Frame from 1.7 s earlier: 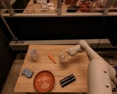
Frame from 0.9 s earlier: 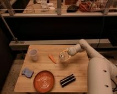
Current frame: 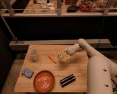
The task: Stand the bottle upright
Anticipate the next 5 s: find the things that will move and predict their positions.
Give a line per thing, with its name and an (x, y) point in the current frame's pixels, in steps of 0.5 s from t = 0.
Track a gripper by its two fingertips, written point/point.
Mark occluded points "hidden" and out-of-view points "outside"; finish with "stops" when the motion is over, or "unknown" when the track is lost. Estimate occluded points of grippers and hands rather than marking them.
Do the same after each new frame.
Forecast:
clear plastic bottle: (61, 58) (60, 57) (60, 57) (59, 56) (59, 55) (58, 55) (58, 55) (57, 55) stops
robot's right gripper: (61, 58)/(60, 56) (60, 57)/(59, 56) (59, 57)/(59, 55) (59, 56)/(58, 55) (59, 56)/(58, 54) (58, 55)/(57, 54) (58, 55)/(57, 54) (57, 55)/(56, 54) stops

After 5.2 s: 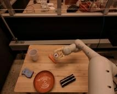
clear plastic bottle: (56, 56) (56, 56) (59, 58) (61, 59) (63, 59) (64, 59) (64, 59) (64, 59) (65, 59) stops
robot's right gripper: (56, 56)/(56, 55) (56, 56)/(56, 55) (59, 58)/(58, 56) (61, 59)/(61, 58) (63, 61)/(63, 59) (65, 61)/(64, 59) (64, 60)/(64, 58) (64, 59)/(64, 58) (66, 59)/(65, 57) stops

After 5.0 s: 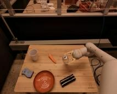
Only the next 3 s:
clear plastic bottle: (65, 60) (67, 61) (67, 62) (66, 63) (65, 64) (64, 65) (64, 65)
robot's right gripper: (66, 60)/(65, 58) (67, 60)/(66, 59) (67, 61)/(66, 60) (66, 62)/(66, 60) (65, 63)/(65, 61) (65, 63)/(64, 62) (65, 64)/(64, 62)

